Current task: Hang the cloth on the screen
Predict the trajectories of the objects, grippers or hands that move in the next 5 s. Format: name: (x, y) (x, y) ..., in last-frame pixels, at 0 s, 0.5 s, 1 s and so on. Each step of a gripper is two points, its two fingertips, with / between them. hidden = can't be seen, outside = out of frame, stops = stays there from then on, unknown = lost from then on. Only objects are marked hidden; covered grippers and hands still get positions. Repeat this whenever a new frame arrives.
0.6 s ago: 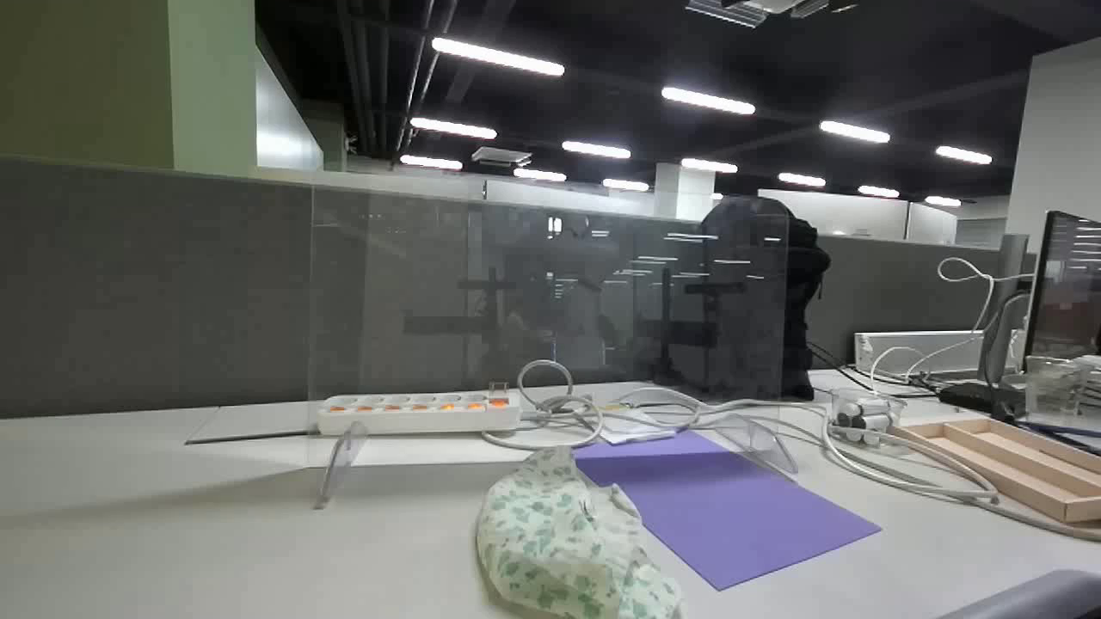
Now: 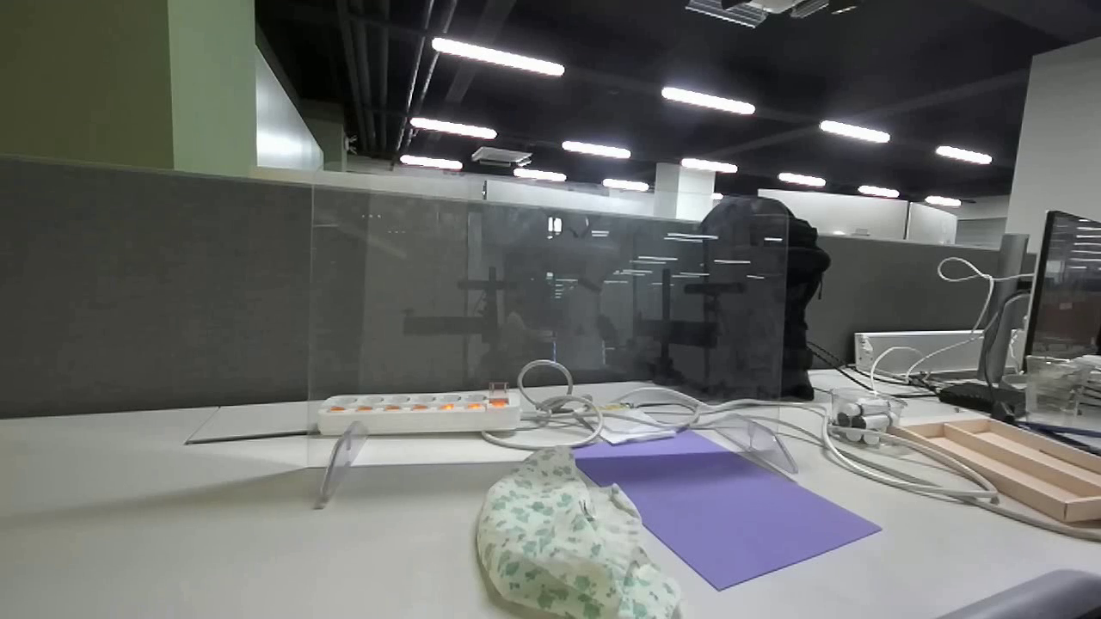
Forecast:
gripper: (837, 6)/(741, 1) (837, 6)/(741, 1) (821, 43)/(727, 41) (797, 50)/(703, 45) (711, 205)/(623, 186) (679, 313)/(598, 307) (679, 329)/(599, 328) (660, 368)/(578, 374) (671, 461)/(584, 474) (665, 521)/(575, 531) (629, 544)/(562, 550)

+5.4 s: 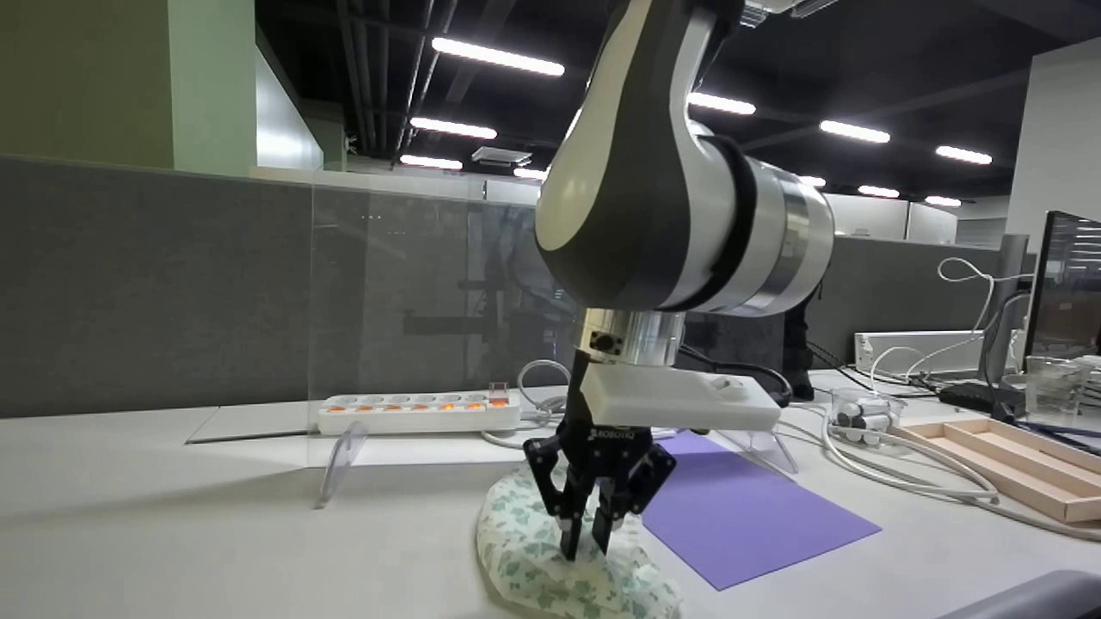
white cloth with green floral pattern: (568, 547) (566, 543) (573, 490) (530, 380) (508, 401) (512, 324) (517, 247) (525, 199) (541, 209) (558, 218) (573, 225)
gripper: (598, 550)/(569, 552) (576, 540)/(575, 540) (552, 394)/(551, 394) (528, 251)/(527, 251) (533, 264)/(532, 263) (544, 197)/(543, 197) (527, 116)/(526, 116) (550, 60)/(549, 59) (579, 98)/(578, 98) (582, 142)/(582, 142) (602, 160)/(602, 160)

